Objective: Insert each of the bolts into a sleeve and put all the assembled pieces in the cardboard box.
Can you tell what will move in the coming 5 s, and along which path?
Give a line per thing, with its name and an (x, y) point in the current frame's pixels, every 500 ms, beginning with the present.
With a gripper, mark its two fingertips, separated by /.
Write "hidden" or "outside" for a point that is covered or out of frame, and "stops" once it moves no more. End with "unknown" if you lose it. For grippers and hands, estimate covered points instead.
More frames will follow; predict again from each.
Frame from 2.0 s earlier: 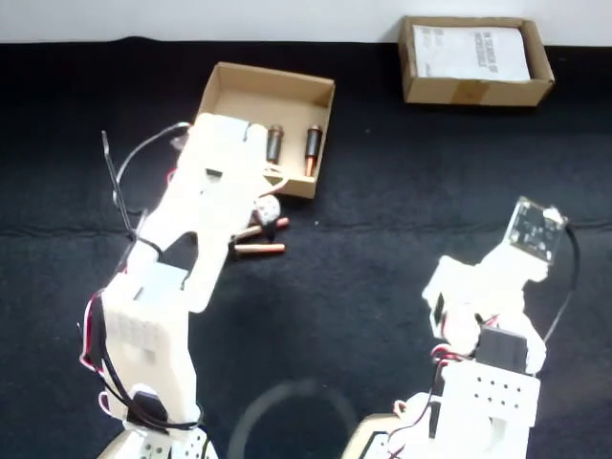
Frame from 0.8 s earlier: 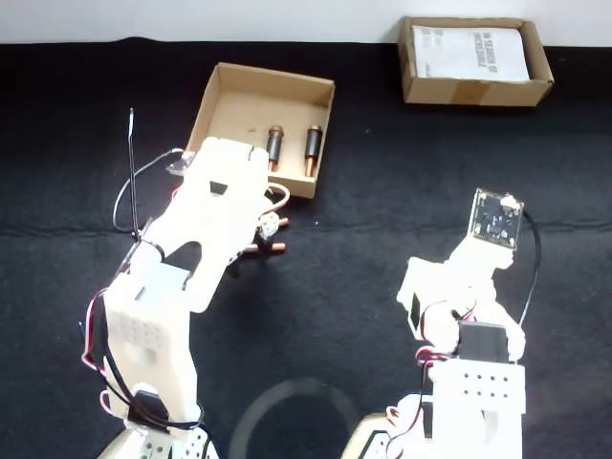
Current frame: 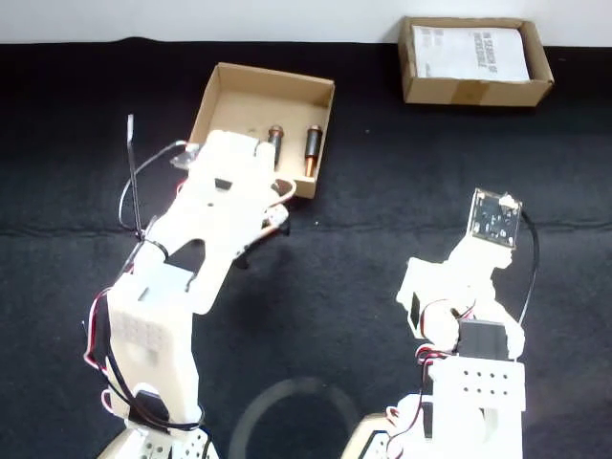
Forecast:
copper bolt: (260, 235) (260, 235) (261, 237) (262, 249) (260, 273) (260, 277) (260, 277) hidden hidden (242, 247) (237, 236)
left gripper: (242, 266)/(286, 234) (237, 258)/(277, 225) (233, 260)/(266, 225) (230, 271)/(262, 246) (223, 283)/(243, 282) (215, 280)/(275, 261) (214, 302)/(265, 304) (256, 305)/(267, 301) (238, 291)/(249, 286) (218, 268)/(229, 263) (198, 242)/(211, 239)

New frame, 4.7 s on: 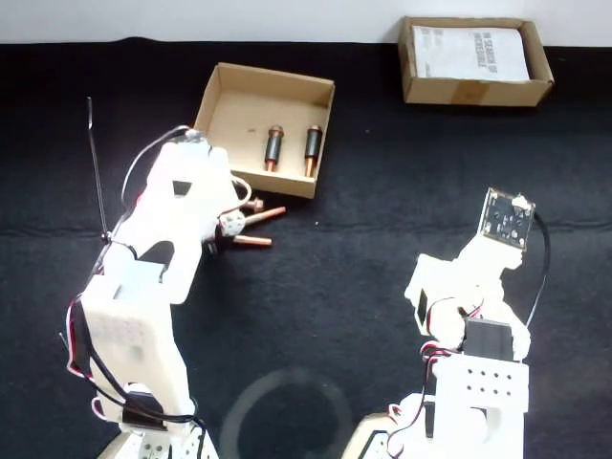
copper bolt: (239, 239) (236, 234) (234, 231) (234, 231) (232, 233) (227, 236) (222, 238) (207, 230) (179, 209) (176, 221) (236, 194)
black sleeve: hidden hidden hidden hidden hidden hidden hidden hidden (399, 223) (375, 207) (366, 206)
left gripper: (208, 253)/(220, 251) (192, 235)/(205, 231) (204, 241)/(216, 238) (221, 252)/(250, 234) (217, 250)/(254, 226) (207, 243)/(235, 227) (202, 239)/(221, 229) (194, 226)/(208, 220) (171, 198)/(184, 195) (166, 201)/(181, 199) (229, 179)/(245, 180)
right gripper: (438, 273)/(454, 277) (436, 273)/(452, 277) (435, 272)/(451, 276) (435, 272)/(451, 275) (435, 270)/(451, 274) (435, 267)/(451, 271) (434, 266)/(451, 270) (422, 245)/(439, 249) (388, 212)/(407, 213) (363, 198)/(383, 197) (354, 198)/(374, 196)

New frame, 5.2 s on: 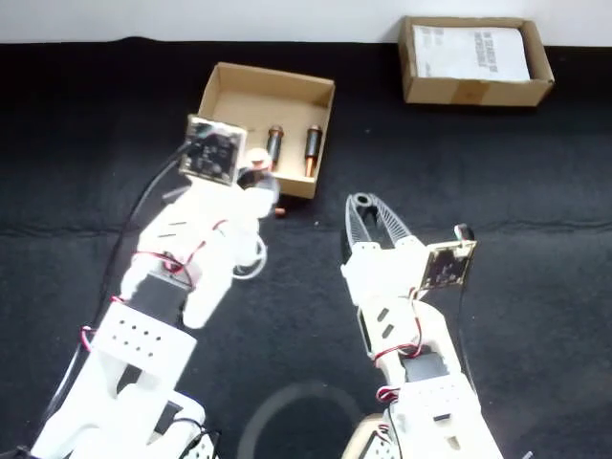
copper bolt: (256, 186) (317, 183) (332, 174) (346, 168) (348, 175) (350, 182) (344, 184) (342, 185) (328, 180) (299, 173) (234, 190)
black sleeve: (362, 206) (359, 210) (355, 213) (351, 216) hidden hidden (350, 218) (349, 219) (333, 238) (302, 271) (288, 287)
left gripper: (250, 171)/(266, 174) (315, 164)/(332, 170) (330, 156)/(347, 162) (344, 151)/(361, 157) (347, 159)/(364, 165) (349, 166)/(366, 172) (342, 168)/(359, 175) (340, 172)/(355, 178) (324, 167)/(340, 174) (293, 155)/(311, 160) (224, 172)/(243, 173)
right gripper: (351, 198)/(371, 196) (348, 202)/(368, 200) (344, 207)/(364, 204) (341, 210)/(361, 208) (341, 211)/(361, 208) (341, 211)/(361, 208) (340, 211)/(360, 208) (339, 212)/(359, 210) (339, 222)/(356, 221) (340, 237)/(351, 238) (342, 250)/(349, 251)

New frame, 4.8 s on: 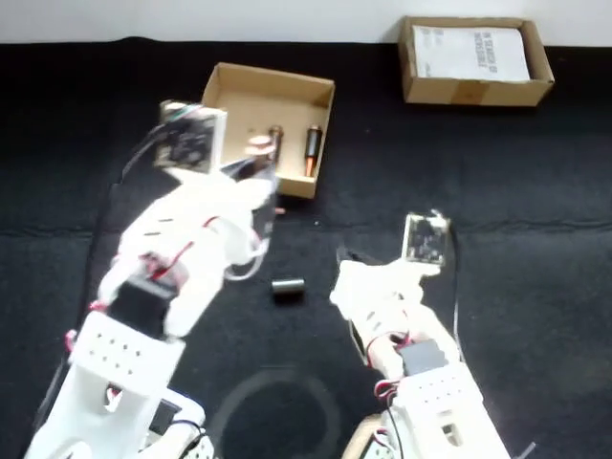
copper bolt: (261, 177) (181, 215) (101, 253) (103, 270) (92, 272) (87, 273) (92, 273) (97, 273) (141, 268) (183, 235) (222, 226)
black sleeve: (288, 287) (288, 287) (288, 287) (288, 287) hidden hidden hidden hidden (334, 225) (341, 250) (343, 242)
left gripper: (252, 157)/(272, 161) (169, 201)/(187, 199) (85, 244)/(101, 235) (89, 265)/(102, 255) (77, 268)/(90, 256) (72, 270)/(84, 258) (77, 269)/(90, 258) (82, 269)/(96, 257) (131, 258)/(147, 254) (176, 220)/(194, 221) (212, 208)/(232, 211)
right gripper: (339, 250)/(347, 251) (346, 250)/(353, 250) (337, 251)/(344, 249) (291, 265)/(299, 254) (282, 293)/(295, 271) (285, 299)/(290, 278) (294, 247)/(302, 230) (302, 194)/(314, 182) (320, 221)/(338, 205) (329, 255)/(348, 239) (330, 244)/(352, 233)

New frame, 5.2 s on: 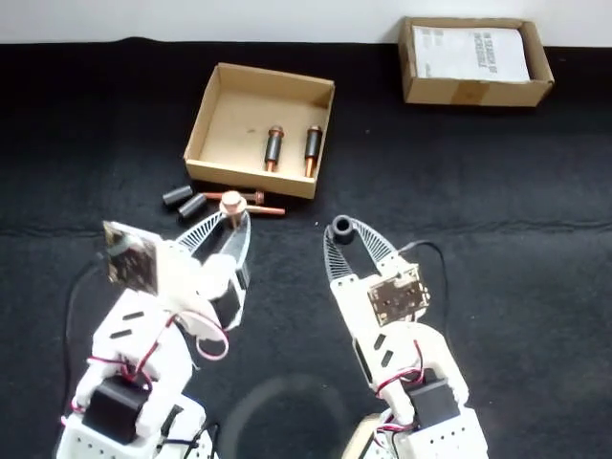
copper bolt: (237, 231) (290, 199) (325, 197) (342, 198) (346, 202) (350, 203) (352, 201) (348, 206) (342, 225) (341, 242) (352, 241)
black sleeve: (342, 229) (345, 231) (347, 233) (347, 236) (346, 238) (347, 241) (348, 243) (346, 242) (343, 242) (341, 243) (352, 242)
left gripper: (225, 212)/(245, 214) (274, 178)/(295, 183) (315, 173)/(334, 181) (334, 175)/(352, 184) (339, 180)/(357, 189) (343, 182)/(362, 191) (346, 179)/(365, 187) (341, 186)/(360, 193) (332, 206)/(352, 213) (327, 229)/(368, 252) (308, 275)/(336, 295)
right gripper: (329, 229)/(353, 221) (332, 230)/(356, 224) (333, 232)/(356, 225) (334, 234)/(357, 228) (334, 237)/(357, 231) (335, 239)/(358, 234) (337, 240)/(361, 235) (335, 239)/(358, 235) (333, 239)/(357, 234) (329, 241)/(352, 235) (338, 236)/(362, 231)

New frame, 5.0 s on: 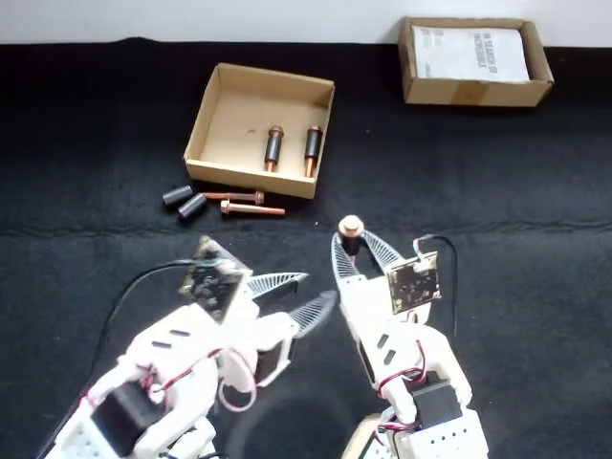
copper bolt: (352, 241) (367, 243) (375, 198) (362, 110) (338, 69) (306, 88) (277, 132) hidden hidden hidden (249, 150)
black sleeve: (352, 242) (366, 245) (374, 198) (361, 107) (343, 63) hidden hidden hidden hidden hidden (249, 149)
copper bolt with black sleeve: (274, 149) (274, 149) (274, 149) (274, 149) (274, 149) (274, 149) (276, 149) (291, 147) (297, 146) stops
left gripper: (308, 275)/(336, 295) (229, 236)/(240, 238) (145, 232)/(153, 233) (148, 268)/(157, 268) (148, 268)/(157, 268) (147, 268)/(156, 268) (139, 268)/(147, 268) (115, 270)/(124, 268) (84, 292)/(92, 288) (69, 306)/(76, 301) (69, 306)/(76, 301)
right gripper: (338, 236)/(362, 231) (351, 238)/(377, 234) (358, 193)/(387, 189) (345, 111)/(373, 106) (325, 71)/(349, 67) (296, 92)/(317, 87) (265, 138)/(283, 132) (249, 144)/(267, 137) (238, 148)/(257, 145) (228, 146)/(246, 152) (221, 142)/(238, 154)

